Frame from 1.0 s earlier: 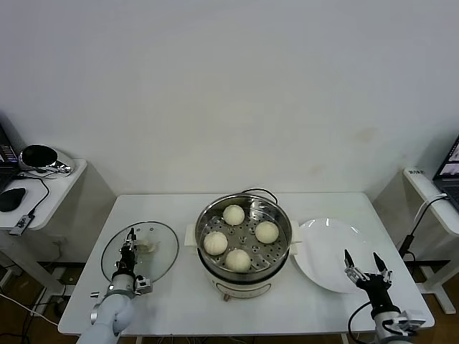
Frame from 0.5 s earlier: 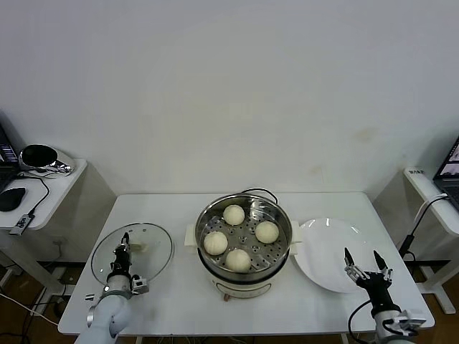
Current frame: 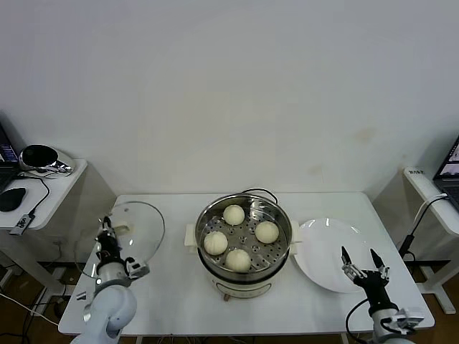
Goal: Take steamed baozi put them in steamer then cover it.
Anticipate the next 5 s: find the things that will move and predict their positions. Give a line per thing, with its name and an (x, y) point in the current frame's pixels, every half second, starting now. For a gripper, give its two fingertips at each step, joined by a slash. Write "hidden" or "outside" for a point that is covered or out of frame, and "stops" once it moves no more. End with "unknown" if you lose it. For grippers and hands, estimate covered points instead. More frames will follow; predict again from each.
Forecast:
glass lid with cream handle: (120, 239) (153, 226) (194, 214) (248, 216) (251, 224) (247, 230) (244, 232) stops
robot's left gripper: (110, 216)/(112, 218) (111, 193)/(113, 195) (175, 185)/(176, 187) (238, 186)/(239, 188) (244, 191)/(244, 193) (242, 200)/(242, 202) (240, 203)/(241, 204) (239, 203)/(239, 205) (239, 203)/(239, 206) (242, 200)/(243, 214) (241, 199)/(245, 221)
robot's right gripper: (371, 248)/(344, 244) (365, 252)/(339, 248) (366, 256)/(338, 252) stops

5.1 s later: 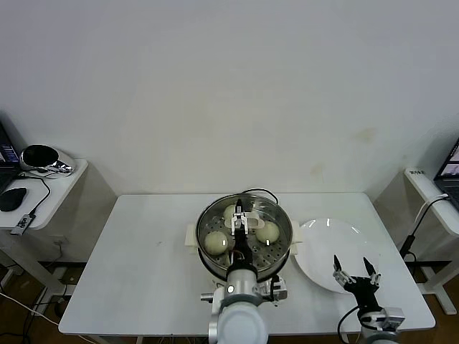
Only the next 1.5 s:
robot's left gripper: (240, 199)/(245, 222) (193, 191)/(212, 211) (150, 228)/(181, 239) (142, 277)/(173, 281)
robot's right gripper: (363, 257)/(336, 253) (357, 258)/(329, 257) (353, 264)/(325, 264) (358, 274)/(329, 274)

